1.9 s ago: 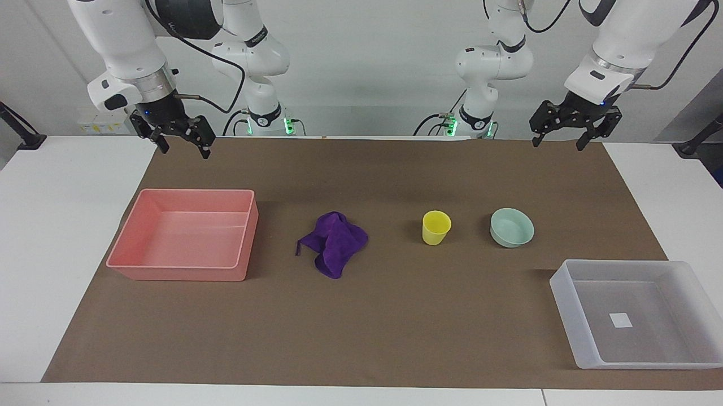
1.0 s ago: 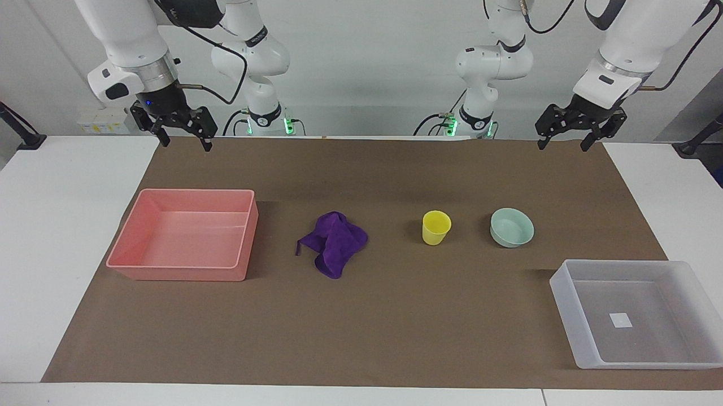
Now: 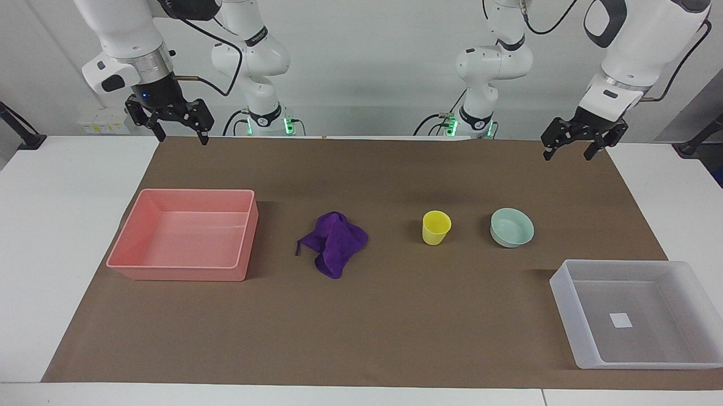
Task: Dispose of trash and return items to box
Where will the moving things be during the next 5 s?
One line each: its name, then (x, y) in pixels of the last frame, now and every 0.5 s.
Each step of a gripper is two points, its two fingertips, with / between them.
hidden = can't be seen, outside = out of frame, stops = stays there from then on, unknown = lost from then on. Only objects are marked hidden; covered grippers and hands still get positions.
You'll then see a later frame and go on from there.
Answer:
purple cloth: (334, 242) (334, 242) (334, 242) (334, 242) (335, 243) (335, 245) (330, 238) (314, 222) (295, 210) (207, 203) (201, 202)
mint green bowl: (512, 228) (512, 228) (512, 228) (512, 228) (511, 228) (509, 228) (519, 225) (547, 228) (568, 239) (616, 292) (625, 315)
robot's left gripper: (549, 157)/(586, 157) (541, 174)/(577, 173) (532, 203)/(564, 201) (519, 219)/(549, 217) (513, 226)/(542, 225) (517, 228)/(528, 227) (531, 227)/(531, 227) (573, 228)/(574, 228) (618, 254)/(619, 254) (638, 302)/(639, 302) (643, 312)/(644, 312)
robot's right gripper: (164, 139)/(204, 142) (196, 159)/(236, 160) (236, 194)/(275, 195) (280, 230)/(316, 230) (311, 245)/(343, 245) (324, 244)/(343, 244) (332, 237)/(335, 237) (308, 209)/(311, 210) (244, 194)/(247, 194) (199, 195)/(202, 195) (198, 195)/(200, 195)

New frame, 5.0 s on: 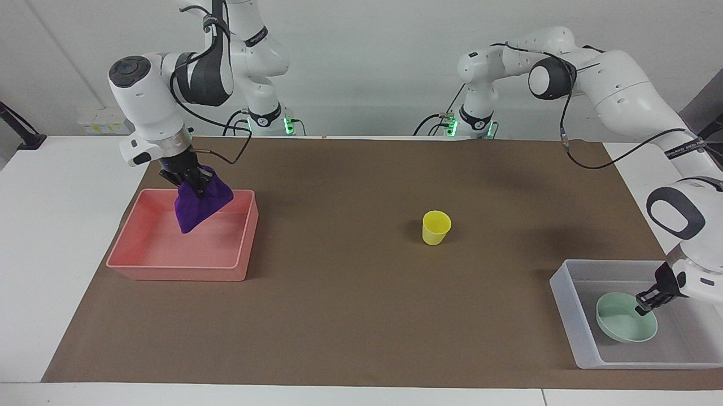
purple cloth: (200, 202) (197, 217) (200, 229) (208, 240) stops
yellow cup: (436, 228) (436, 228) (436, 228) (436, 228) (436, 228) (436, 228) (436, 228) (440, 230) (467, 239) (572, 260) (629, 287)
robot's left gripper: (642, 312)/(643, 312) (636, 315)/(647, 311) (642, 302)/(675, 295) (571, 255)/(609, 255) (477, 247)/(512, 251) (440, 226)/(471, 232) (439, 231)/(457, 233) (447, 233)/(448, 233) (503, 243)/(505, 243) (588, 260)/(589, 260) (646, 286)/(647, 286)
robot's right gripper: (198, 196)/(200, 196) (195, 211)/(197, 212) (200, 228)/(203, 228) (188, 227)/(214, 231) (174, 216)/(206, 221) (158, 187)/(194, 192) (142, 155)/(181, 160) (138, 139)/(177, 144) stops

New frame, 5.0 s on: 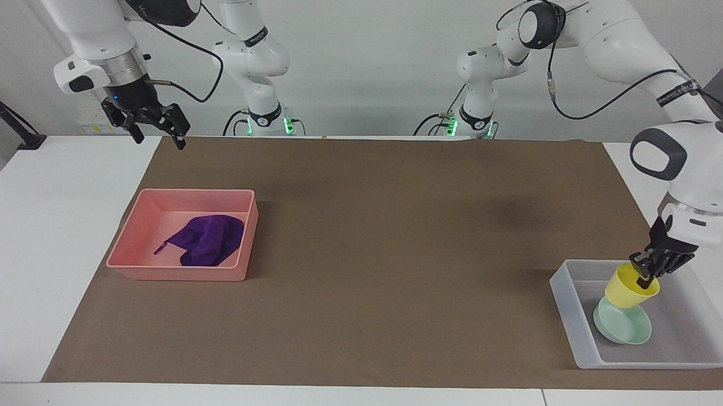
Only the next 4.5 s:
yellow cup: (629, 286) (630, 301) (629, 303) (622, 307) stops
robot's left gripper: (644, 285)/(646, 285) (645, 301)/(646, 301) (638, 303)/(639, 303) (626, 307)/(637, 304) (626, 296)/(661, 293) (577, 240)/(617, 242) (560, 194)/(600, 197) (568, 178)/(610, 181) (557, 162)/(599, 166) (558, 160)/(598, 164)

